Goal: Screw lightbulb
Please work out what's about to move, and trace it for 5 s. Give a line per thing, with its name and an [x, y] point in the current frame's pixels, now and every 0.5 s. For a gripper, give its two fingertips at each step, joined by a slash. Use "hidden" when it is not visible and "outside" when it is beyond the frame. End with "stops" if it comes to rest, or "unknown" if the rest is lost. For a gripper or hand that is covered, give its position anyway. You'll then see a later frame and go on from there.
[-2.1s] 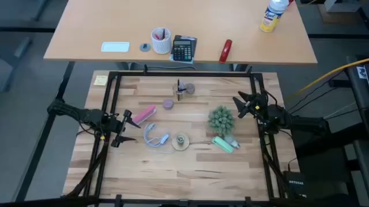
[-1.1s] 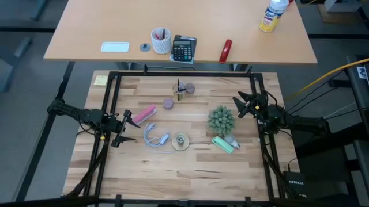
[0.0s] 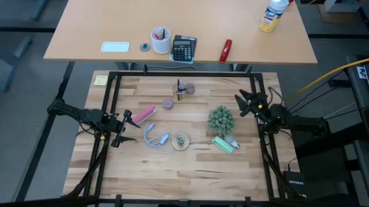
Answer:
robot's right gripper: [235, 96]/[239, 91] [261, 81]/[263, 75] [253, 81]/[258, 73] [235, 87]/[241, 78] [224, 115]/[231, 108] [222, 121]/[230, 114] [238, 110]/[245, 103] [240, 129]/[247, 123] [235, 144]/[242, 138] [231, 145]/[238, 138] [228, 144]/[235, 137]

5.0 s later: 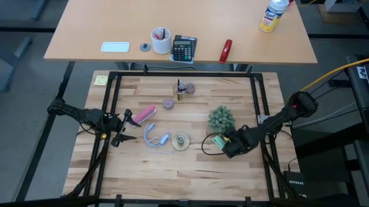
white lightbulb: hidden hidden hidden [215, 138] [205, 132] [195, 131] [187, 133] [189, 131] [200, 121] [192, 127] [184, 132]
mint green stapler: [223, 144] [222, 144] [218, 147] [213, 151] stops
robot's left gripper: [141, 127]/[137, 138] [141, 127]/[137, 138] [141, 127]/[137, 138] [141, 127]/[137, 137] [139, 125]/[133, 133] [134, 118]/[126, 126] [144, 118]/[139, 123] [157, 118]/[154, 128] [158, 119]/[155, 128] [160, 118]/[158, 128] [165, 119]/[165, 127]
robot's right gripper: [228, 144]/[235, 137] [225, 145]/[232, 139] [221, 147]/[226, 143] [213, 147]/[218, 143] [198, 131]/[203, 127] [192, 130]/[196, 125] [184, 135]/[189, 130] [177, 138]/[181, 131] [201, 119]/[204, 110] [195, 122]/[195, 115] [176, 135]/[176, 129]

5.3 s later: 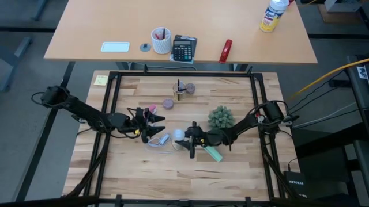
robot's left gripper: [165, 119]/[165, 127] [166, 118]/[165, 126] [166, 113]/[167, 121] [167, 116]/[168, 123] [178, 127]/[180, 135] [174, 123]/[177, 132] [174, 128]/[175, 133] [174, 130]/[176, 135] [176, 132]/[177, 137] stops

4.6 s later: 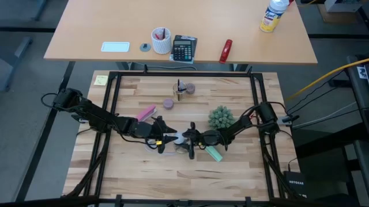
white lightbulb: [179, 138] [179, 138] [179, 135] [179, 132] stops
round lamp socket base: [183, 145] [183, 145] [181, 141] [180, 138] stops
robot's left gripper: [177, 133]/[178, 138] [177, 133]/[178, 138] [178, 131]/[179, 137] [178, 127]/[179, 132] stops
robot's right gripper: [175, 143]/[176, 136] [175, 143]/[176, 136] [175, 140]/[176, 135] [174, 135]/[175, 129] [172, 132]/[174, 126] [171, 133]/[173, 125] [171, 135]/[173, 124] [172, 138]/[173, 128] [181, 141]/[181, 130] [185, 138]/[186, 127] [184, 134]/[185, 123]

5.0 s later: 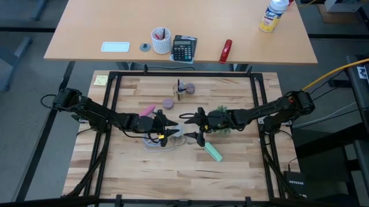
robot's left gripper: [178, 125]/[179, 131] [178, 125]/[179, 131] [178, 125]/[179, 131] [178, 125]/[179, 131] [178, 125]/[179, 131] [178, 125]/[179, 131] [178, 125]/[179, 131] [178, 125]/[179, 131] [178, 125]/[179, 130] [177, 123]/[178, 128] [168, 125]/[169, 130]
robot's right gripper: [184, 134]/[185, 123] [184, 130]/[185, 124] [184, 121]/[184, 120] [181, 123]/[181, 122] [179, 124]/[179, 124] [177, 126]/[177, 126] stops

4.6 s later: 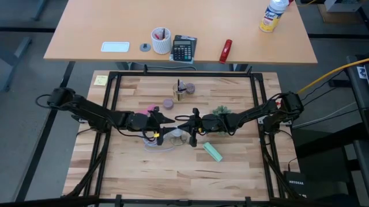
white lightbulb: [177, 132] [177, 132] [177, 132] [177, 132] [177, 132] [178, 131] [178, 135] [179, 146] [172, 157] [164, 156] [161, 152]
round lamp socket base: [178, 137] [178, 137] [178, 137] [178, 137] [178, 137] [179, 137] [178, 133] [175, 124] stops
robot's left gripper: [175, 122]/[176, 128] [167, 132]/[167, 137] [173, 138]/[173, 138] [173, 134]/[173, 135] [173, 131]/[173, 131] [173, 126]/[173, 127] [174, 123]/[174, 124] [173, 124]/[173, 124] [171, 147]/[171, 147] [155, 162]/[155, 163] [148, 158]/[148, 162]

